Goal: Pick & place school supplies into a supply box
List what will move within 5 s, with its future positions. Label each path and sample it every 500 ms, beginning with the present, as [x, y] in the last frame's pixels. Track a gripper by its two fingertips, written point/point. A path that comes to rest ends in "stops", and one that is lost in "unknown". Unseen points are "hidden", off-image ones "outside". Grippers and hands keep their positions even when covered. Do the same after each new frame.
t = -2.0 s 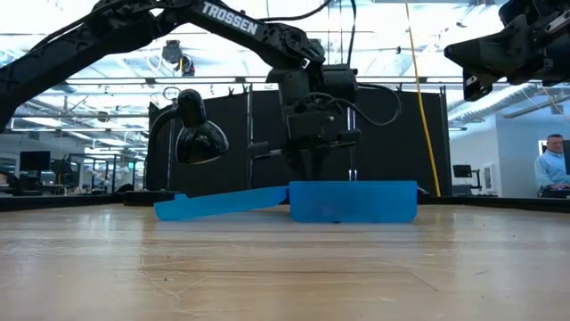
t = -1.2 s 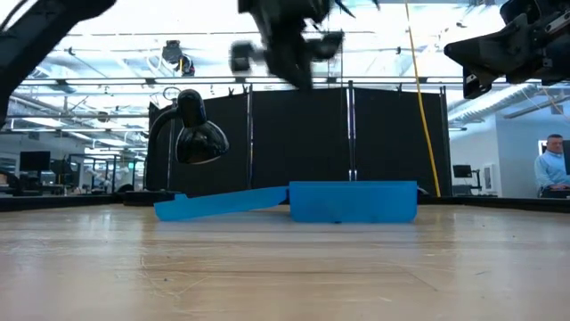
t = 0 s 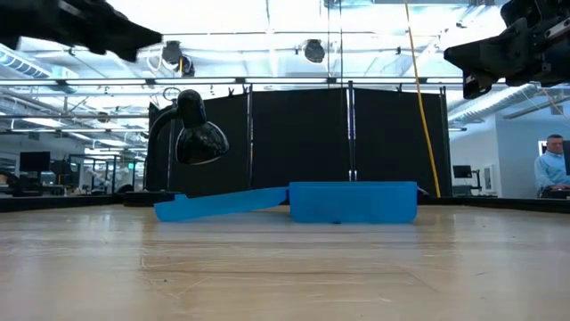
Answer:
robot's left gripper: [167, 38]/[167, 37] [128, 24]/[128, 24] [135, 39]/[135, 39] [129, 24]/[129, 24] [147, 59]/[146, 59] [125, 46]/[125, 46] [134, 76]/[134, 76] stops
robot's right gripper: [445, 72]/[445, 72] [447, 65]/[447, 65] [447, 66]/[447, 66] [447, 65]/[447, 65] [447, 55]/[447, 55] [451, 56]/[451, 56] [449, 51]/[449, 51] [430, 63]/[430, 63] [434, 58]/[434, 58] [435, 63]/[435, 63] [434, 75]/[434, 75]

